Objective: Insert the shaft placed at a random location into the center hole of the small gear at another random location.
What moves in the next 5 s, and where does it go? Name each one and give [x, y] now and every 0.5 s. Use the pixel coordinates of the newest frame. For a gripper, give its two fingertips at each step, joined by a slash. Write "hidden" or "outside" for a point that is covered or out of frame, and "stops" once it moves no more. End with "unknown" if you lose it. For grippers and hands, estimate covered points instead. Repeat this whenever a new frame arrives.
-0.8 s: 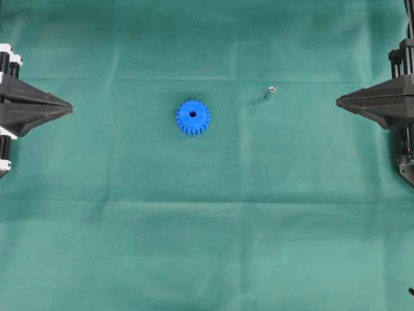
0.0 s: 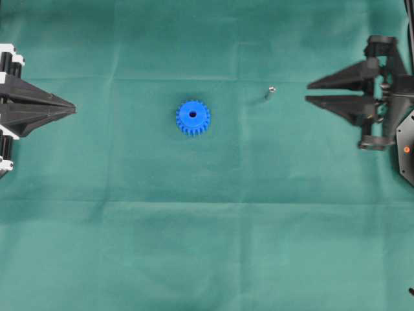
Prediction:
small metal shaft: [270, 93] [270, 93] [270, 93] [270, 93] [270, 93] [270, 92] [271, 83] [268, 83] [245, 88] [211, 99] [196, 105]
robot's right gripper: [302, 97]/[303, 79] [268, 101]/[276, 62] [261, 100]/[270, 66] [260, 102]/[269, 73] [264, 90]/[265, 85] [263, 89]/[265, 84] [265, 77]/[266, 72] [265, 77]/[266, 72] [239, 85]/[240, 79] [200, 97]/[201, 91] [181, 102]/[182, 96]

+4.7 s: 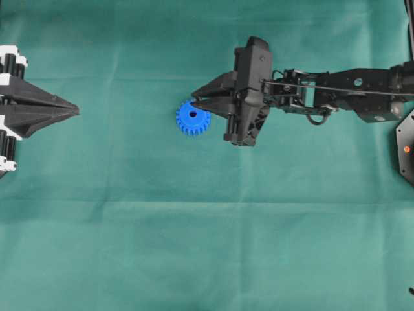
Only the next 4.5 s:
small metal shaft: [197, 104] [195, 106] [193, 108] [193, 111] [193, 114] stops
robot's right gripper: [188, 101]/[188, 95] [181, 102]/[182, 96] [182, 105]/[182, 99] [182, 109]/[183, 103] [182, 111]/[182, 106] [183, 113]/[184, 108] [183, 113]/[184, 108] [182, 118]/[184, 104] [180, 129]/[185, 95] [178, 119]/[183, 81]

